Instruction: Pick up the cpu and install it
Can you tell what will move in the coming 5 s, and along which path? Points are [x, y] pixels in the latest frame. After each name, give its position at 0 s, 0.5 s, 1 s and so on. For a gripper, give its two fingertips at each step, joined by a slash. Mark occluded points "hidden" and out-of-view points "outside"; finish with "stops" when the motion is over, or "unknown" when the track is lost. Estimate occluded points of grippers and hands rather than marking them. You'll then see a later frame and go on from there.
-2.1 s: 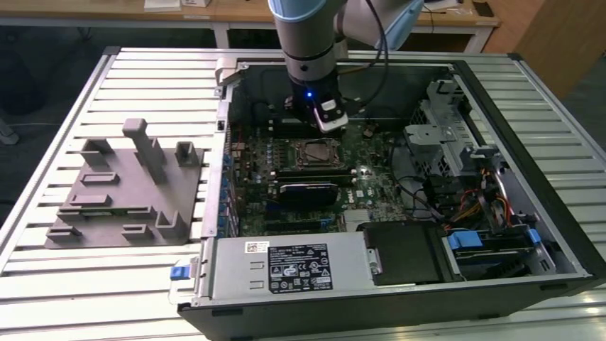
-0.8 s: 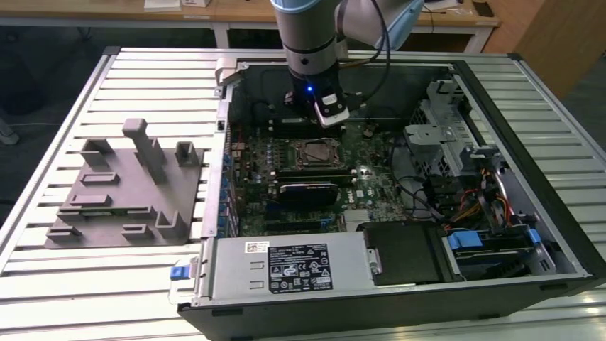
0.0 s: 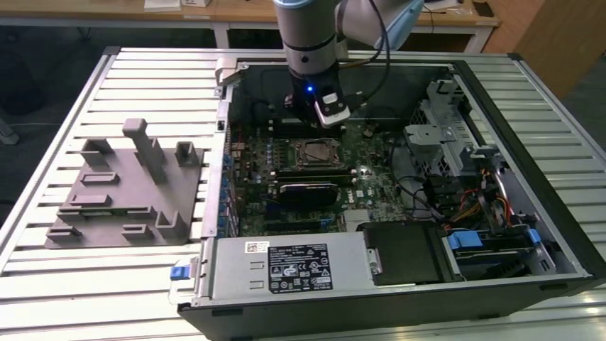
gripper: [322, 136]/[322, 136] [322, 140]/[321, 140] [321, 143]/[320, 143] [320, 147]/[319, 147] [319, 152]/[319, 152] [319, 154]/[319, 153] [319, 154]/[319, 153] [320, 151]/[319, 151] stops

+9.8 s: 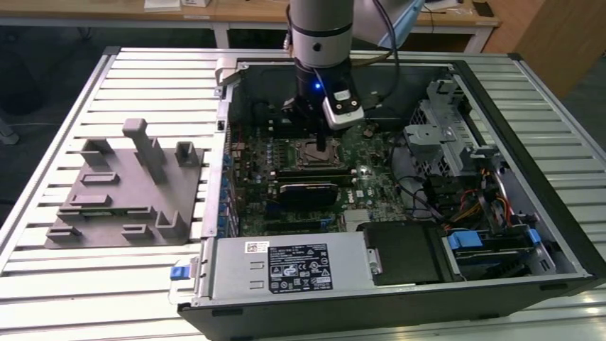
gripper: [321, 151]/[321, 150] [322, 155]/[322, 155] [322, 159]/[321, 159] [318, 161]/[318, 161] [314, 164]/[313, 164] [310, 166]/[310, 166] [308, 168]/[308, 168] [307, 168]/[307, 168] stops

